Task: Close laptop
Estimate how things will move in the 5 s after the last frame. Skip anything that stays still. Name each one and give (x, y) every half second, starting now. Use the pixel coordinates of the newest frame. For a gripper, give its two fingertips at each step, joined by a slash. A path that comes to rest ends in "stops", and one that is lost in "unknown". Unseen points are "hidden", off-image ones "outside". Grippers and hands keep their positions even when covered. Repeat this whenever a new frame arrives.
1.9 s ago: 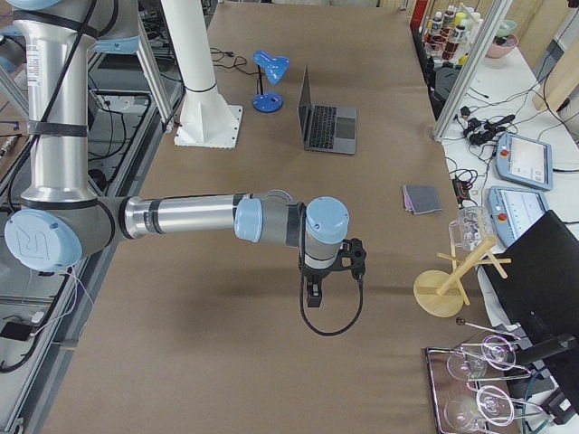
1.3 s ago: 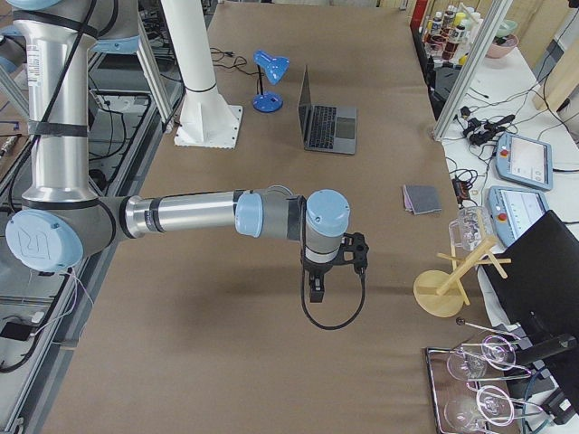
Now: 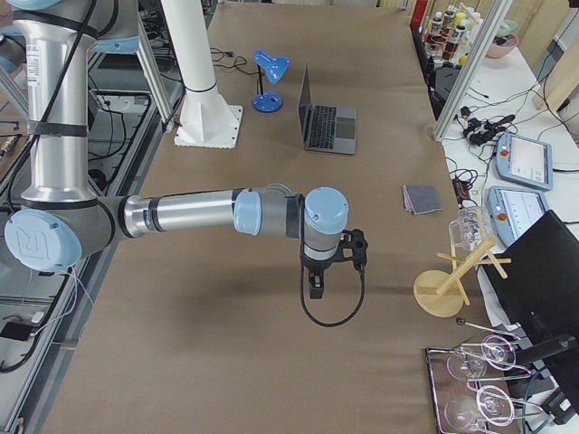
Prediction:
left gripper: (316, 298)/(316, 296) (325, 287)/(325, 284) (335, 276)/(335, 273) (340, 259)/(340, 256) (323, 212)/(323, 210) (306, 165)/(306, 163) (289, 131)/(289, 129) (274, 125)/(274, 123) (270, 119)/(270, 117) (273, 111)/(273, 110) (282, 111)/(282, 109)
right gripper: outside outside outside outside outside outside (320, 37)/(320, 35) (308, 50)/(308, 49) (300, 62)/(300, 60) (296, 72)/(296, 70) (297, 77)/(297, 76)

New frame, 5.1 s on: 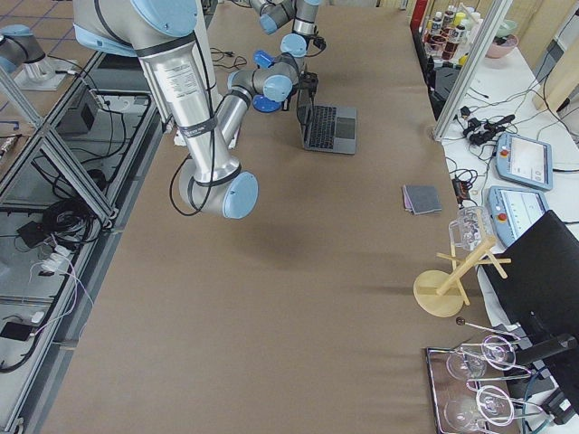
left gripper: (285, 111)/(285, 109) (294, 108)/(294, 107) (304, 106)/(304, 104) (317, 108)/(317, 106) (329, 109)/(329, 108) (339, 116)/(339, 114) (346, 121)/(346, 119) (350, 124)/(350, 122) (353, 123)/(353, 122) (356, 123)/(356, 121) (366, 146)/(367, 144)
right gripper: (298, 79)/(298, 77) (302, 78)/(302, 76) (306, 77)/(306, 75) (320, 79)/(320, 77) (334, 81)/(334, 80) (339, 90)/(339, 88) (343, 98)/(343, 96) (345, 103)/(345, 101) (346, 105)/(346, 103) (346, 106)/(346, 105) (355, 79)/(354, 77)

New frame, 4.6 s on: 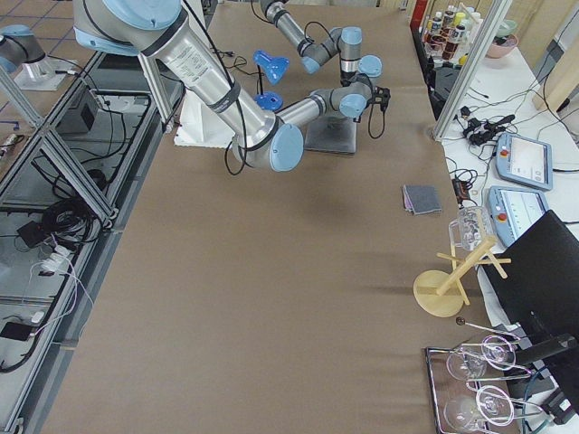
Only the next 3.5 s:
left gripper: (356, 123)/(356, 121) (367, 150)/(369, 148) (378, 176)/(381, 175) (358, 230)/(358, 227) (337, 283)/(335, 280) (330, 300)/(327, 296) (327, 302)/(325, 299) (325, 304)/(322, 301)
right gripper: (346, 107)/(346, 105) (356, 74)/(355, 73) (365, 42)/(364, 41) outside outside outside outside outside

